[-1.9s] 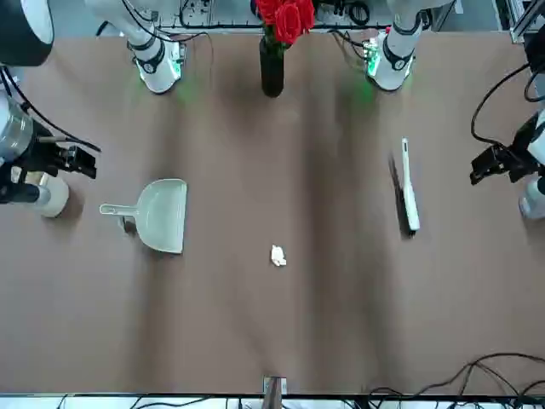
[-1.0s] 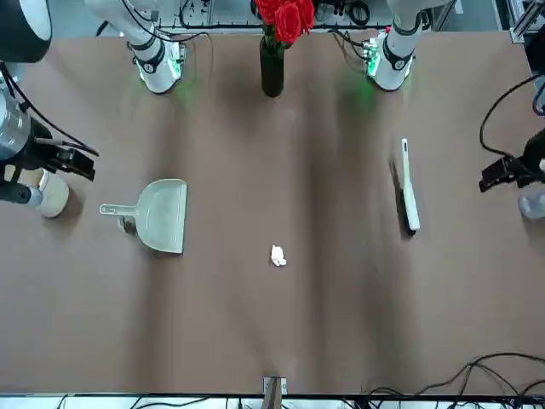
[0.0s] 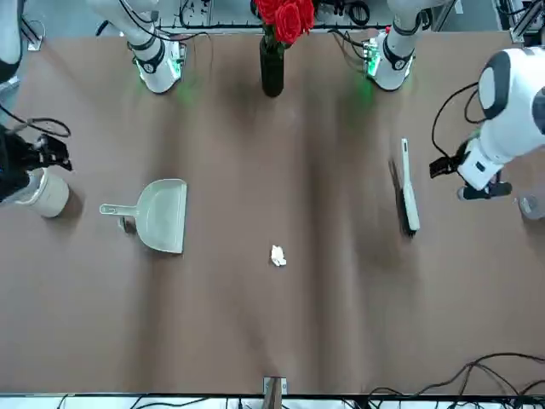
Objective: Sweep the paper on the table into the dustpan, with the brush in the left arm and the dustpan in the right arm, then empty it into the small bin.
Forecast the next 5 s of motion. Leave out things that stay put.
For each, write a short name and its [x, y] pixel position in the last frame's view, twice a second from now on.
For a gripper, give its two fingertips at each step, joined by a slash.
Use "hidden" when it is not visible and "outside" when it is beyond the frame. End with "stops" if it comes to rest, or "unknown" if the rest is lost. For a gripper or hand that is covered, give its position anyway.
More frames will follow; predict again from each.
pale hand brush with black bristles: [410, 193] [410, 193] [410, 193] [410, 193] [410, 193] [410, 193] [410, 193] [410, 194] [412, 199] [410, 206] [397, 210]
left gripper: [13, 196]/[31, 166] [42, 209]/[54, 174] [72, 222]/[78, 181] [93, 226]/[96, 189] [101, 225]/[104, 194] [106, 224]/[108, 196] [110, 224]/[112, 199] [112, 222]/[114, 202] [113, 220]/[115, 206] [116, 218]/[117, 210] [123, 218]/[123, 210]
right gripper: [471, 194]/[457, 177] [449, 189]/[433, 177] [426, 184]/[408, 177] [416, 181]/[399, 177] [415, 181]/[399, 178] [414, 181]/[401, 179] [412, 180]/[403, 180] [413, 180]/[404, 181] [414, 183]/[406, 184] [413, 187]/[405, 188] [403, 192]/[394, 191]

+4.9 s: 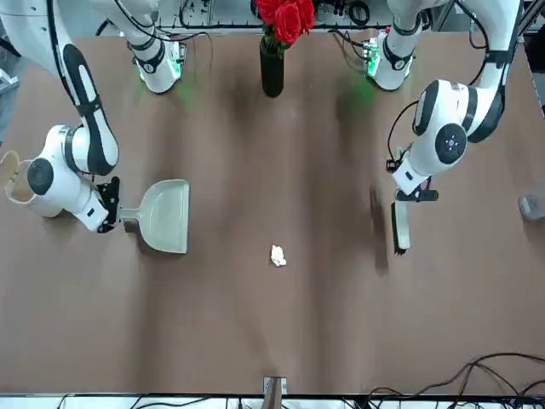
pale green dustpan: [159, 216] [174, 218] [188, 221] [202, 223] [212, 226] [220, 229] [224, 231] [228, 232] [230, 233] stops
pale hand brush with black bristles: [399, 209] [389, 216] [371, 216] [350, 214] [336, 220] [324, 226] [314, 229] [307, 229] [299, 228] [290, 226] [284, 228]
left gripper: [119, 218]/[120, 210] [136, 219]/[136, 210] [152, 219]/[153, 210] [168, 218]/[170, 210] [180, 219]/[182, 210] [188, 220]/[190, 211] [194, 222]/[195, 213] [199, 223]/[201, 214] [201, 223]/[204, 215] stops
right gripper: [404, 190]/[396, 190] [395, 198]/[386, 197] [376, 201]/[368, 200] [356, 202]/[348, 201] [341, 209]/[333, 208] [330, 215]/[321, 215] [319, 218]/[311, 217] [312, 218]/[304, 218] [305, 218]/[296, 217] [296, 215]/[287, 214] [289, 215]/[280, 214]

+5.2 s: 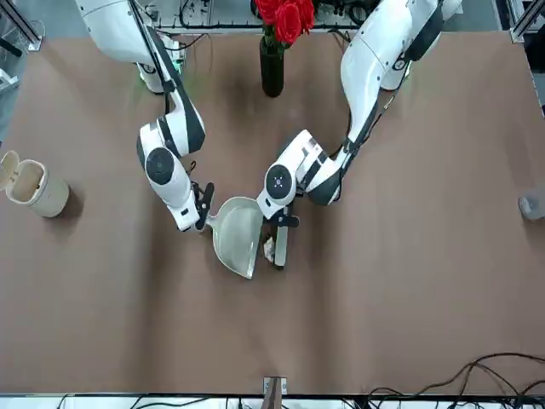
pale green dustpan: [233, 234] [233, 234] [233, 234] [233, 234] [225, 236] [208, 238] [189, 243] [173, 251] [142, 262] [110, 267] [82, 263]
pale hand brush with black bristles: [282, 229] [278, 226] [266, 223] [261, 222] [288, 224] [341, 227] [399, 228] [441, 228] [434, 228] [418, 226] [413, 224]
crumpled white paper: [270, 250] [266, 247] [245, 241] [242, 233] [234, 236] [217, 239] [201, 245] [185, 253] [154, 267] [121, 275] [93, 276]
left gripper: [205, 223]/[208, 215] [205, 223]/[208, 215] [205, 223]/[208, 215] [205, 223]/[208, 215] [196, 223]/[199, 215] [174, 221]/[178, 212] [149, 216]/[154, 209] [128, 216]/[133, 209] [102, 212]/[109, 205] [78, 205]/[87, 200] [57, 196]/[67, 193]
right gripper: [287, 216]/[278, 216] [284, 213]/[275, 212] [271, 210]/[262, 209] [267, 209]/[258, 208] [293, 211]/[284, 211] [344, 214]/[336, 214] [402, 212]/[393, 213] [445, 208]/[437, 209] [439, 209]/[430, 209] [422, 209]/[414, 209] [417, 210]/[408, 210]

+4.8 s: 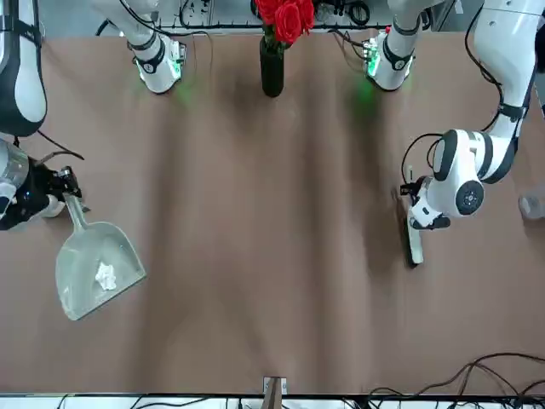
pale green dustpan: [95, 266] [61, 258] [25, 248] [0, 237] [0, 250] [0, 275] [7, 282] [17, 272] [19, 250] [23, 242] [18, 233]
crumpled white paper: [106, 276] [74, 276] [35, 272] [3, 264] [6, 282] hidden hidden [15, 283] [14, 257] [14, 248] [12, 238]
left gripper: [66, 200]/[76, 197] [44, 189]/[54, 188] [18, 176]/[27, 177] [0, 166]/[7, 169] [12, 180]/[20, 184] [19, 201]/[27, 206] [31, 213]/[39, 218] [47, 212]/[55, 217] [46, 192]/[54, 197] [48, 183]/[56, 188] [43, 179]/[52, 184]
right gripper: [417, 210]/[409, 210] [416, 210]/[407, 210] [415, 210]/[406, 210] [418, 213]/[405, 211] [460, 222]/[443, 213] [517, 221]/[500, 206] outside outside outside outside outside

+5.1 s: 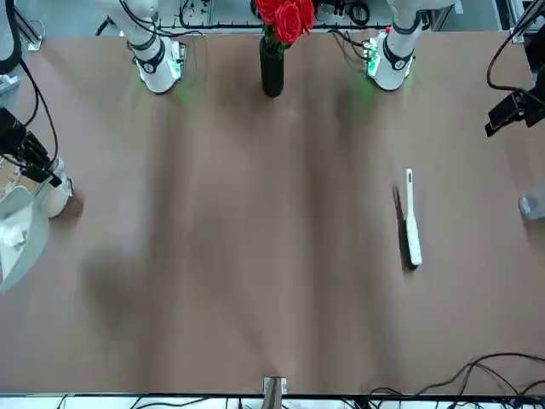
pale green dustpan: [17, 232] [26, 224] [16, 215] [16, 211] [23, 205] [22, 201] [22, 200] [23, 198] [23, 197] [24, 199] [28, 204]
crumpled white paper: [12, 236] [16, 226] [5, 218] [5, 213] [14, 206] [13, 199] [14, 196] [16, 193] [18, 189] hidden hidden
left gripper: [43, 178]/[51, 183] [43, 177]/[52, 182] [36, 170]/[45, 175] [36, 168]/[44, 173] [40, 164]/[49, 169] [38, 159]/[47, 164] [37, 158]/[46, 164] [37, 158]/[45, 163] [36, 157]/[44, 163] [37, 157]/[46, 163] [41, 158]/[50, 164]

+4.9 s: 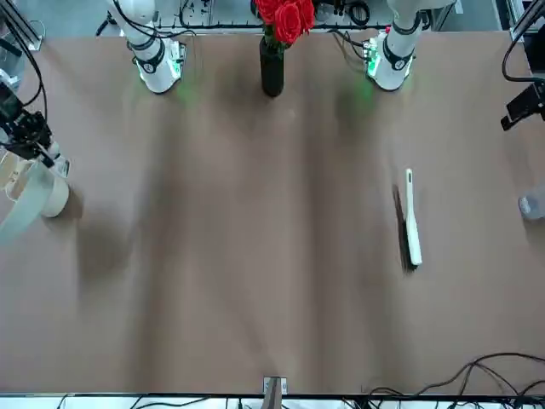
pale green dustpan: [26, 200] [36, 218] [47, 235] [79, 230] [118, 216] [145, 196] [154, 200] [159, 208] [162, 215] stops
left gripper: [38, 158]/[47, 164] [53, 160]/[62, 165] [69, 163]/[78, 167] [71, 159]/[80, 159] [72, 158]/[80, 153] [95, 183]/[97, 174] [108, 205]/[109, 196] [114, 215]/[114, 206] [119, 223]/[119, 213] [119, 229]/[119, 213] [116, 236]/[118, 211]
right gripper: outside outside outside outside outside outside outside outside [520, 133]/[511, 118] [522, 141]/[513, 125] [525, 150]/[514, 132]

